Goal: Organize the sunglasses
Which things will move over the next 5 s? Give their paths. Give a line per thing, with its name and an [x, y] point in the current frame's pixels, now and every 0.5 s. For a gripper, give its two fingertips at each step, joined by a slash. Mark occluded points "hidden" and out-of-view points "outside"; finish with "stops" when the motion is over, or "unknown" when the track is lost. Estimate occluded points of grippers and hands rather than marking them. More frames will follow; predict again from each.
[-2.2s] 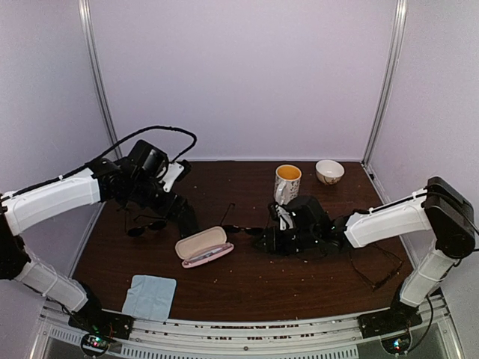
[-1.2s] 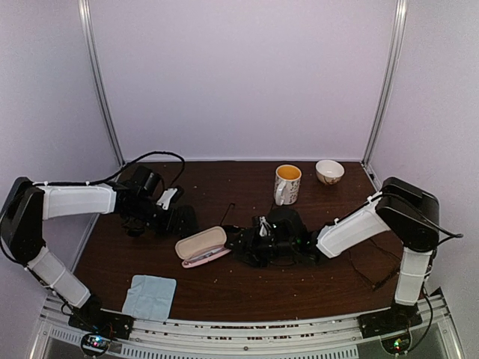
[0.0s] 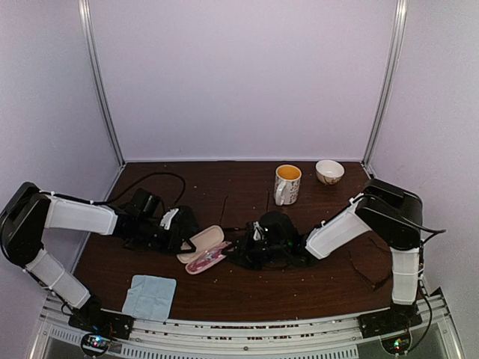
pink glasses case: [204, 250] [208, 254] stops
pink-lens sunglasses: [208, 258] [215, 259] stops
robot's left gripper: [186, 250]/[195, 250] [194, 255]/[201, 255] [197, 258]/[205, 259] [197, 257]/[204, 259] [200, 256]/[207, 258] [201, 257]/[208, 261] [202, 257]/[207, 260] [200, 254]/[206, 258] [203, 253]/[215, 261] [205, 245]/[220, 254] [203, 235]/[217, 240]
robot's right gripper: [223, 251]/[228, 257] [226, 254]/[230, 258] [227, 255]/[230, 258] [228, 256]/[229, 257] [230, 258]/[231, 259] [230, 258]/[231, 259] [230, 259]/[231, 260] [228, 258]/[229, 259] stops

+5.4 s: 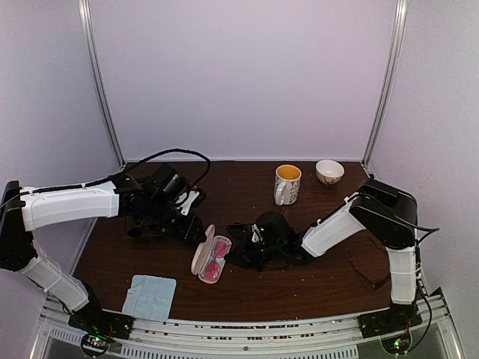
pink glasses case: [210, 255] [211, 255] [212, 256] [212, 257] [213, 259] [213, 259] [213, 260] [213, 260] [210, 259] [204, 223] [221, 192]
robot's left gripper: [196, 237]/[205, 239] [195, 243]/[200, 244] [202, 246]/[204, 247] [212, 258]/[213, 259] [211, 256]/[218, 257] [199, 245]/[212, 249] [194, 247]/[218, 258] [200, 256]/[224, 271] [201, 258]/[218, 268] [178, 224]/[196, 231] [219, 196]/[237, 199]
robot's right gripper: [225, 259]/[226, 259] [225, 259]/[226, 259] [225, 259]/[226, 259] [224, 258]/[225, 259] [224, 259]/[225, 259] [223, 252]/[226, 255] [245, 248]/[252, 250] [266, 251]/[274, 253] [271, 250]/[280, 253] [277, 244]/[286, 246] [283, 236]/[293, 238]

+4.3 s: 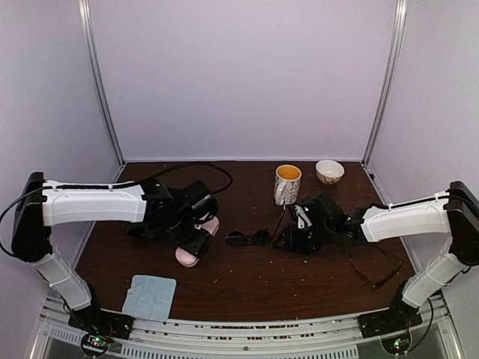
pink glasses case: [198, 241] [215, 188] [230, 200] [236, 206] stops
black glasses case: hidden [188, 224] [188, 224] [188, 224] [188, 224] [188, 224] [188, 224] [189, 223] [190, 220] [197, 212] [205, 202]
robot's left gripper: [187, 240]/[205, 250] [206, 192]/[224, 195] [224, 207]/[241, 209] [224, 200]/[248, 203] [192, 182]/[220, 186] [166, 212]/[195, 217] [174, 228]/[203, 229] [183, 231]/[203, 231] [180, 233]/[198, 234] [187, 224]/[205, 226] [194, 214]/[210, 216]
robot's right gripper: [274, 245]/[283, 247] [280, 240]/[289, 242] [290, 236]/[300, 238] [296, 235]/[306, 235] [297, 210]/[310, 211] [295, 210]/[308, 210] [294, 213]/[307, 214] [294, 215]/[307, 216] [293, 215]/[306, 216] [291, 208]/[305, 208] [289, 185]/[314, 189]

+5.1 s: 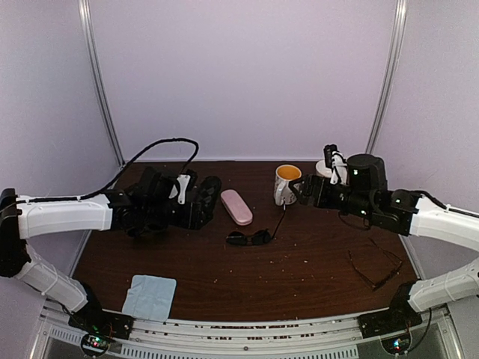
black glasses case: [206, 201] [223, 198] [235, 188] [242, 184] [249, 180] [249, 183] [250, 185] [252, 194] [251, 207] [249, 215] [248, 217]
robot's left gripper: [195, 213]/[211, 216] [213, 211]/[225, 215] [225, 204]/[234, 207] [235, 202]/[239, 206] [240, 199]/[242, 204] [241, 196]/[241, 202] [241, 196]/[241, 203] [234, 200]/[241, 213] [228, 200]/[240, 211] stops
robot's right gripper: [290, 184]/[315, 188] [281, 186]/[301, 186] [277, 199]/[281, 193] [256, 195]/[260, 190] [246, 185]/[248, 183] [246, 180]/[246, 180] [247, 182]/[247, 181] [252, 199]/[253, 196] [251, 215]/[255, 210] [248, 222]/[253, 216] [247, 223]/[252, 217]

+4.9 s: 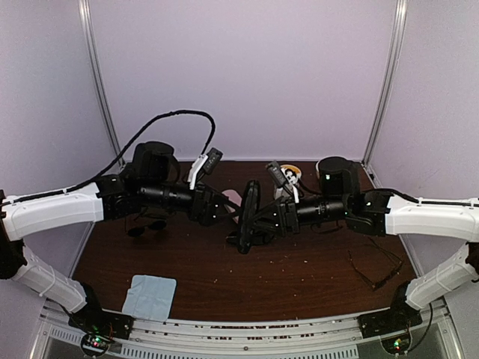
black glasses case: [249, 217] [248, 217] [248, 218] [249, 222] [232, 256] [236, 272] [245, 273] stops
robot's left gripper: [228, 201]/[241, 212] [233, 200]/[244, 211] [236, 204]/[248, 214] [235, 204]/[246, 213] [233, 205]/[244, 214] [217, 212]/[235, 223] [189, 233]/[212, 242] [198, 246]/[217, 255] [219, 252]/[235, 260] [227, 256]/[241, 262] [232, 256]/[245, 261]
robot's right gripper: [247, 224]/[253, 217] [246, 224]/[252, 218] [246, 225]/[252, 218] [250, 225]/[255, 218] [250, 219]/[252, 217] [250, 224]/[253, 222] [234, 264]/[257, 255] [243, 270]/[265, 264] [248, 266]/[262, 266] [246, 265]/[255, 266] [249, 267]/[256, 267]

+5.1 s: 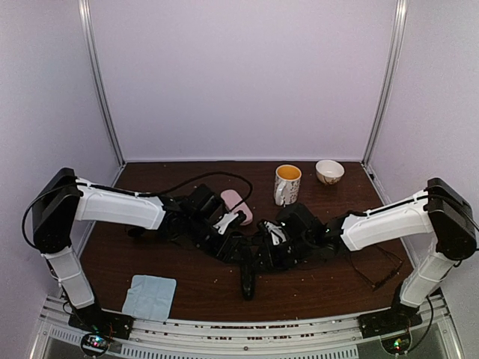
robot's left gripper: [232, 257]/[245, 262] [235, 259]/[246, 263] [237, 260]/[247, 264] [239, 260]/[248, 264] [238, 261]/[246, 264] [235, 262]/[243, 265] [235, 262]/[243, 265] [235, 262]/[242, 265] [223, 271]/[230, 274] [221, 266]/[229, 270] [215, 269]/[222, 273]
robot's right gripper: [249, 267]/[256, 268] [245, 268]/[253, 269] [245, 269]/[253, 270] [246, 270]/[253, 270] [247, 269]/[251, 269] [248, 268]/[248, 268] [249, 267]/[249, 267] [251, 268]/[251, 268] [252, 268]/[252, 268] [253, 266]/[267, 267] [236, 270]/[253, 269]

